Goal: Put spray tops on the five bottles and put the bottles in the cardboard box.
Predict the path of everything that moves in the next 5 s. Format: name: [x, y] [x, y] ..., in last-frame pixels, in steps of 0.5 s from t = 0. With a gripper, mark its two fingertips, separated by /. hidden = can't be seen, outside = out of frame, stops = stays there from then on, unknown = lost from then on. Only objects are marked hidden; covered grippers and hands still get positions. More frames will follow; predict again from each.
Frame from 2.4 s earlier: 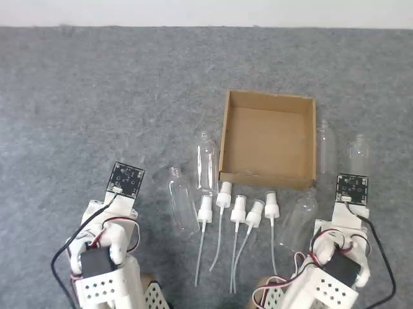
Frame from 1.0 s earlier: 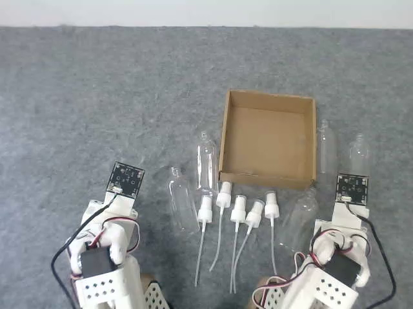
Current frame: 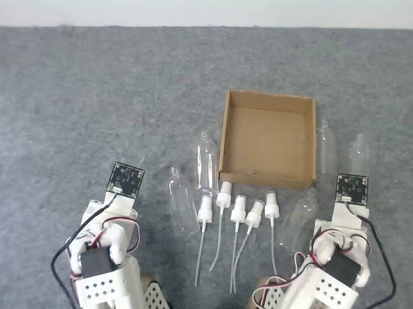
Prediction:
left gripper: [116, 201]/[123, 203] [116, 201]/[123, 203] [116, 201]/[123, 203] [120, 200]/[126, 202] [123, 200]/[130, 202] [127, 199]/[133, 201] [127, 199]/[133, 201] [127, 197]/[133, 200] [127, 195]/[133, 198] [125, 190]/[133, 193] [120, 171]/[134, 176]
right gripper: [337, 214]/[343, 215] [337, 214]/[343, 215] [337, 214]/[343, 215] [350, 203]/[357, 205] [364, 193]/[370, 194] [378, 182]/[384, 184] [377, 151]/[384, 153] [374, 146]/[382, 148] [360, 146]/[373, 147] [341, 162]/[366, 163] [349, 175]/[374, 180]

